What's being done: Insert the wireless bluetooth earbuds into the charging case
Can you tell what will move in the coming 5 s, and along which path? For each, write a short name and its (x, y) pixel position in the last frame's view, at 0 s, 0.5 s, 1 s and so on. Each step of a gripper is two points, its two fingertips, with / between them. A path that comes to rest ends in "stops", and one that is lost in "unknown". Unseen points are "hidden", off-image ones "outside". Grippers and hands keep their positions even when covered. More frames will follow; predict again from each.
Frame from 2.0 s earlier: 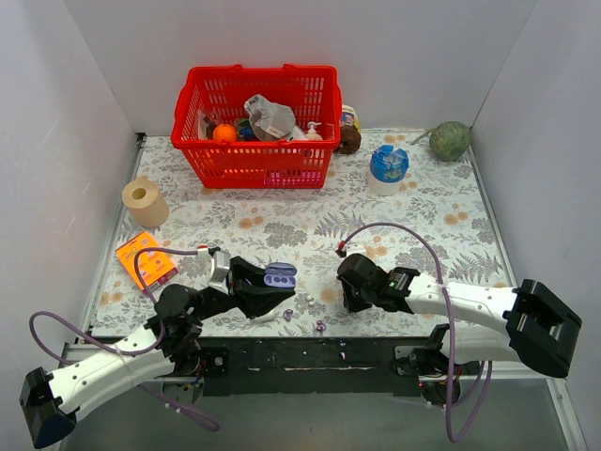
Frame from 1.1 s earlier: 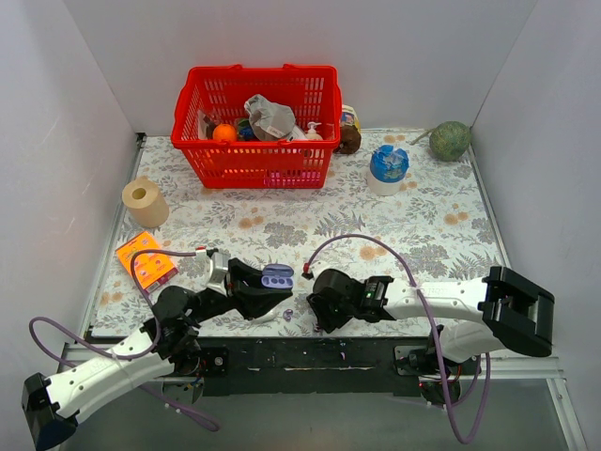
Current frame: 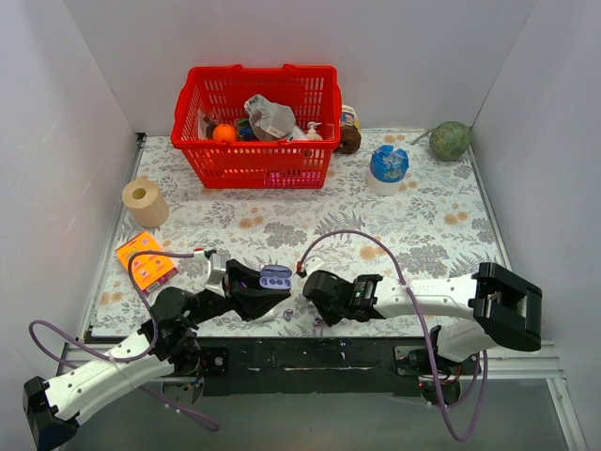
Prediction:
purple charging case: (275, 276) (275, 276) (275, 276) (274, 276) (273, 276) (278, 274) (296, 260) (310, 240) hidden hidden hidden
robot's left gripper: (287, 280)/(290, 291) (287, 279)/(290, 290) (285, 280)/(287, 291) (284, 280)/(287, 291) (284, 280)/(287, 291) (289, 279)/(292, 289) (303, 268)/(307, 279) (324, 236)/(327, 248) (328, 253)/(327, 265) (328, 260)/(326, 272) (328, 261)/(325, 272)
robot's right gripper: (325, 313)/(325, 313) (319, 308)/(331, 298) (312, 325)/(326, 317) (314, 326)/(326, 321) (316, 324)/(322, 321) (332, 309)/(336, 307) (338, 256)/(341, 253) (354, 231)/(357, 228) (338, 248)/(339, 244) (322, 258)/(323, 254) (319, 260)/(320, 256)

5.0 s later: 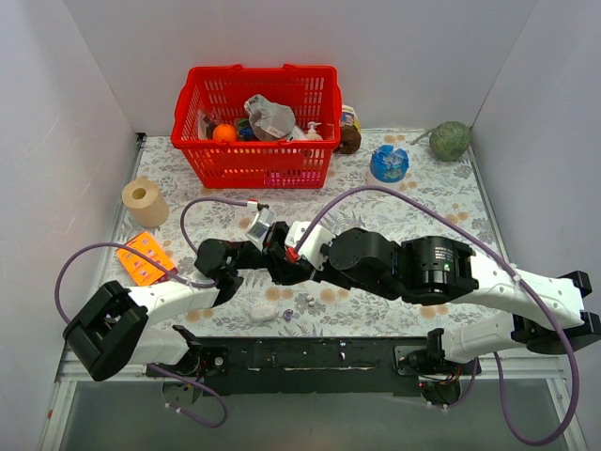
purple earbud: hidden hidden hidden (325, 246) (321, 234) stops
robot's left gripper: (328, 261)/(325, 272) (327, 263)/(325, 272) (327, 263)/(325, 272) (324, 254)/(324, 263) (322, 243)/(323, 251) (322, 242)/(322, 251) (325, 247)/(325, 257) stops
robot's right gripper: (319, 260)/(320, 256) (312, 261)/(317, 250) (310, 259)/(320, 239) (351, 240)/(365, 228) (325, 256)/(338, 247) (327, 246)/(342, 238) (324, 239)/(338, 233) (323, 239)/(331, 235) (323, 239)/(333, 234) (324, 238)/(333, 234) (328, 236)/(332, 234)

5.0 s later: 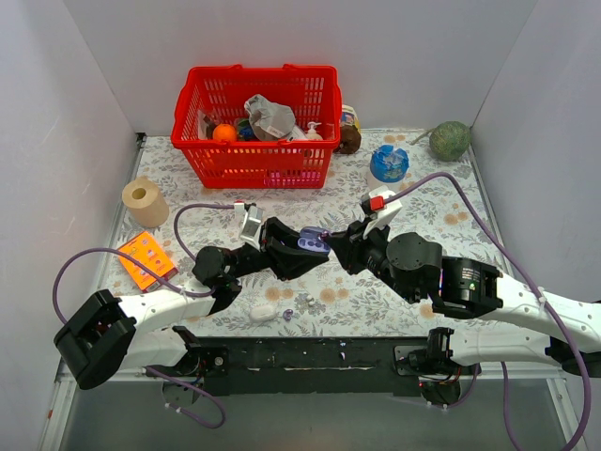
purple charging case: (315, 240) (315, 241) (316, 242) (315, 242) (312, 251) (308, 263) (306, 269) (303, 274) (301, 278) hidden hidden
purple earbud: (325, 236) (326, 235) (328, 235) (325, 234) (317, 240) (311, 246) hidden hidden hidden hidden hidden
robot's left gripper: (328, 246)/(328, 257) (328, 247)/(329, 258) (329, 248)/(329, 259) (328, 248)/(328, 259) (327, 249)/(328, 260) (317, 272)/(316, 285) (316, 281)/(315, 292) stops
robot's right gripper: (328, 236)/(332, 234) (329, 236)/(334, 233) (332, 235)/(333, 235) (331, 236)/(331, 236) (328, 236)/(328, 236) (319, 250)/(319, 250) (325, 271)/(325, 271) (322, 281)/(322, 281) stops

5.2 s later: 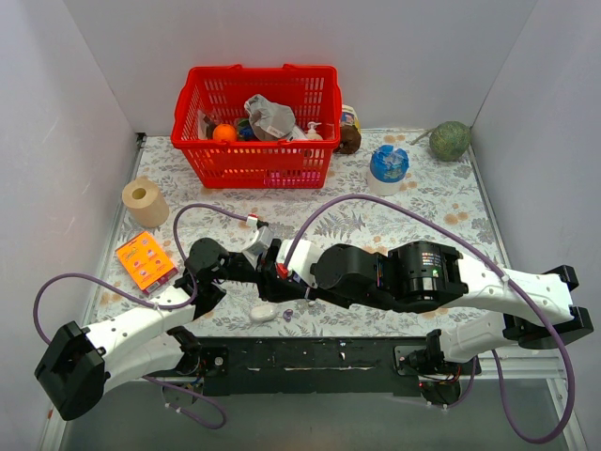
robot's left gripper: (316, 283)/(313, 294) (316, 282)/(313, 294) (316, 282)/(314, 293) (314, 280)/(312, 291) (313, 278)/(311, 291) (312, 276)/(311, 289) (311, 272)/(310, 285) (311, 271)/(310, 284) (311, 274)/(310, 287) (311, 275)/(310, 288) (312, 278)/(310, 292)

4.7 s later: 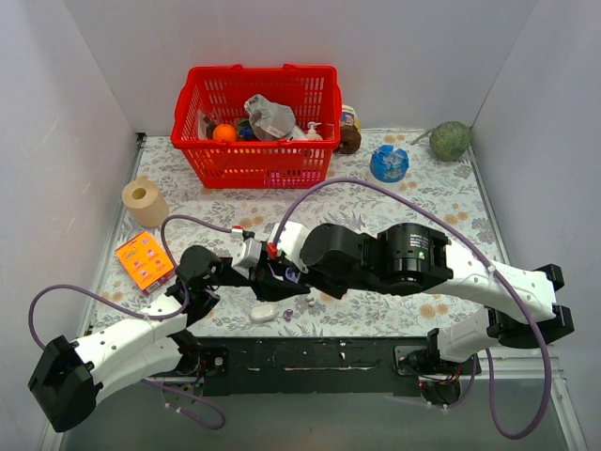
purple charging case: (296, 273) (297, 275) (297, 277) (298, 279) (300, 280) (302, 284) (302, 291) stops
robot's left gripper: (311, 276)/(310, 289) (312, 280)/(310, 293) (314, 282)/(312, 294) (314, 284)/(312, 296) (315, 286)/(312, 298) (313, 286)/(309, 299) (312, 297)/(306, 309) stops
robot's right gripper: (314, 276)/(314, 276) (315, 279)/(315, 279) (316, 282)/(316, 282) (318, 287)/(318, 287) (319, 287)/(319, 287) (311, 285)/(311, 285) (319, 297)/(319, 297) stops

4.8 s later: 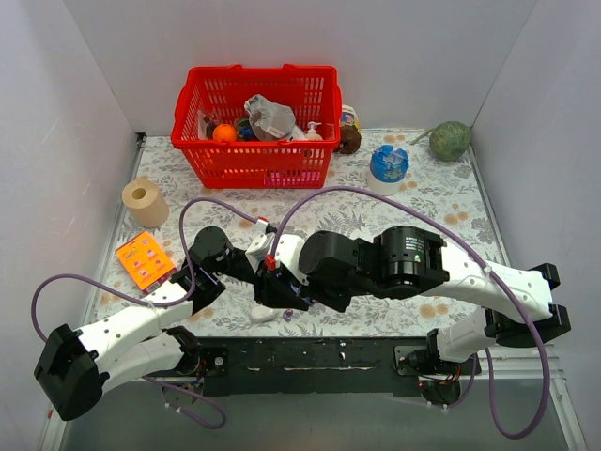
purple charging case: (303, 292) (303, 293) (303, 293) (304, 288) (304, 281) (281, 266) (248, 248) (240, 251) (240, 255) stops
purple earbud: hidden hidden hidden hidden hidden hidden (252, 250) (249, 255) (247, 261) stops
robot's left gripper: (313, 296)/(308, 307) (313, 297)/(308, 308) (314, 295)/(309, 307) (314, 293)/(310, 305) (316, 286)/(312, 298) (296, 262)/(298, 276) (262, 239)/(267, 252) (250, 253)/(256, 264) stops
robot's right gripper: (317, 295)/(317, 295) (314, 295)/(314, 295) (314, 295)/(314, 295) (311, 294)/(311, 294) (305, 293)/(310, 278) (355, 254)/(367, 244) (327, 274)/(339, 267) (315, 299)/(322, 293) (288, 311)/(299, 300) (288, 312)/(296, 301) (291, 310)/(294, 306)

